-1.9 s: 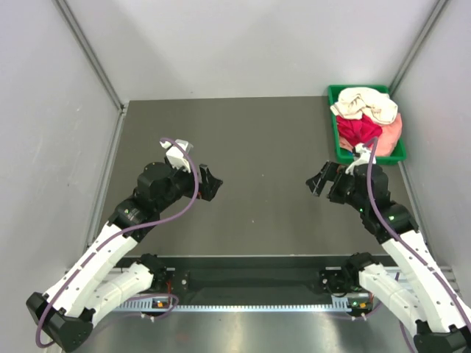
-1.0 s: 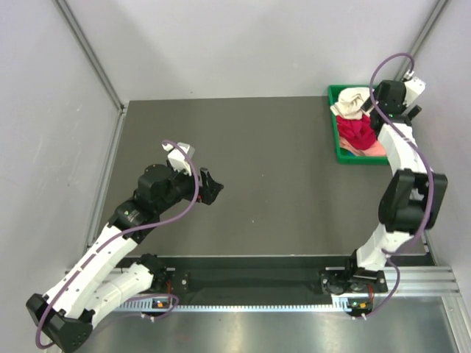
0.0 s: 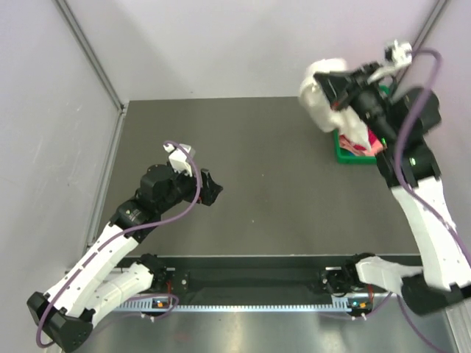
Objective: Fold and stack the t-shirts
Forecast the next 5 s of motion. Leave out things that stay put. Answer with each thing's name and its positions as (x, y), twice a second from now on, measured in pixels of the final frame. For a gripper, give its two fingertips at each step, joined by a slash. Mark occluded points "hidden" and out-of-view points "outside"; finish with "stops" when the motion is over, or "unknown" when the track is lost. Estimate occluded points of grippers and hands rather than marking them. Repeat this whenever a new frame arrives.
cream t-shirt: (332, 103) (276, 218) (276, 218) (275, 216) (273, 204) (271, 194) (272, 195) (272, 196) (272, 196) (261, 167) (277, 206)
robot's left gripper: (200, 181)/(222, 187) (199, 194)/(220, 196) (226, 220)/(246, 223) (237, 221)/(237, 221) (228, 205)/(228, 205) (215, 159)/(229, 155) (250, 212)/(262, 215) (273, 229)/(287, 233) (279, 226)/(279, 226) (211, 122)/(211, 122) (190, 137)/(190, 137)
robot's right gripper: (317, 72)/(317, 72) (285, 185)/(297, 186) (321, 211)/(333, 218) (323, 230)/(333, 238) (316, 237)/(317, 237) (312, 210)/(312, 210) (312, 218)/(314, 219) (312, 229)/(320, 235) (313, 237)/(313, 237) (355, 148)/(355, 148) (402, 136)/(402, 136)

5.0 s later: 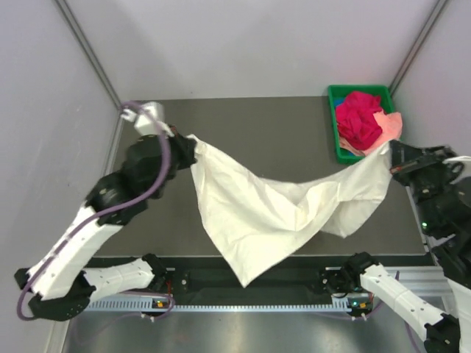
cream t-shirt: (278, 209) (274, 216) (269, 223) (269, 224) (269, 223) (268, 215) (266, 191) (260, 179) (257, 179) (257, 179) (262, 175)
robot's left gripper: (195, 141)/(195, 141) (201, 150)/(211, 146) (216, 246)/(224, 245) (218, 271)/(229, 271) (220, 222)/(231, 220) (220, 194)/(230, 192) (228, 155)/(237, 152) (196, 175)/(206, 172) (209, 219)/(218, 215) (206, 216)/(215, 212) (205, 219)/(211, 217)
robot's right gripper: (394, 139)/(394, 139) (341, 184)/(341, 184) (335, 181)/(335, 181) (335, 182)/(335, 182) (334, 184)/(334, 184) (322, 170)/(322, 170) (314, 129)/(314, 129) (316, 151)/(316, 151) (316, 165)/(316, 165) (317, 171)/(317, 171) (316, 175)/(316, 175)

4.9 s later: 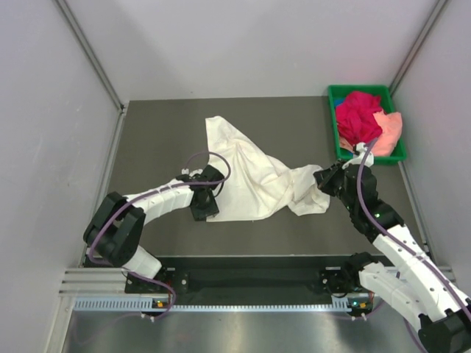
cream t-shirt: (257, 179) (276, 161) (287, 156) (294, 208) (277, 211) (266, 152) (262, 142) (253, 170) (245, 198) (239, 181) (237, 170)
robot's left gripper: (204, 219)/(213, 216) (209, 202)/(209, 202) (160, 112)/(160, 112) (148, 141)/(148, 141) (170, 111)/(170, 111) (144, 98)/(144, 98) (97, 129)/(97, 129) (135, 94)/(135, 94) (161, 146)/(161, 146) (164, 120)/(164, 120) (155, 118)/(155, 118)
robot's right gripper: (317, 173)/(317, 173) (324, 169)/(324, 169) (396, 123)/(396, 123) outside (358, 80)/(358, 80) (364, 66)/(364, 66) (464, 151)/(464, 151) (425, 66)/(425, 66) (275, 101)/(275, 101) (281, 84)/(281, 84) (288, 72)/(288, 72)

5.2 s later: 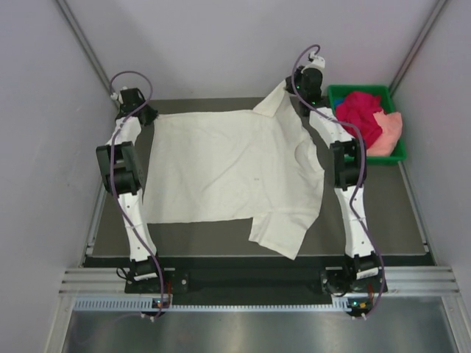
cream t-shirt: (237, 171) (237, 175) (237, 181) stops
robot's left gripper: (157, 116)/(157, 116) (156, 129)/(156, 129) (152, 140)/(152, 140) (154, 157)/(154, 157) (152, 160)/(152, 160) (147, 162)/(153, 158) (191, 148)/(196, 144) (170, 157)/(174, 151) (167, 155)/(171, 150) (166, 153)/(170, 147) (165, 151)/(170, 144)
robot's right gripper: (287, 79)/(287, 79) (299, 89)/(299, 89) (303, 128)/(303, 128) (300, 141)/(300, 141) (301, 147)/(301, 147) (303, 159)/(310, 163) (289, 156)/(296, 155) (270, 163)/(276, 160) (268, 166)/(274, 162) (265, 163)/(268, 161) (268, 168)/(271, 165)

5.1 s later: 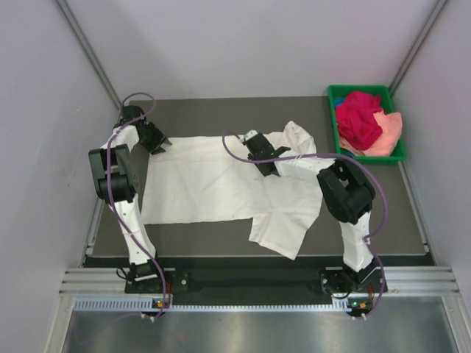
robot's right gripper: (268, 168)/(271, 165) (269, 166)/(269, 166) (280, 159)/(283, 158) (267, 156)/(269, 155) (266, 171)/(267, 171) (274, 166)/(276, 164) (278, 163)/(278, 163) (271, 159)/(271, 159) (267, 166)/(267, 166) (271, 163)/(278, 161) (287, 126)/(298, 123)

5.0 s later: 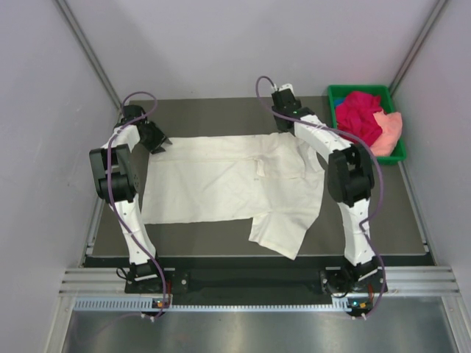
robot's left gripper: (165, 150)/(171, 144) (164, 151)/(170, 144) (162, 149)/(169, 143) (162, 149)/(168, 143) (162, 149)/(168, 143) (162, 149)/(168, 143) (162, 149)/(168, 143) (162, 149)/(168, 143) (164, 149)/(171, 142) (190, 158)/(200, 153) (245, 167)/(253, 164)
robot's right gripper: (286, 127)/(297, 124) (291, 127)/(295, 125) (309, 127)/(309, 127) (307, 133)/(307, 133) (302, 108)/(310, 111) (294, 130)/(303, 129) (304, 128)/(310, 127) (313, 130)/(317, 130) (318, 117)/(327, 119) (312, 151)/(319, 154) (302, 164)/(306, 166)

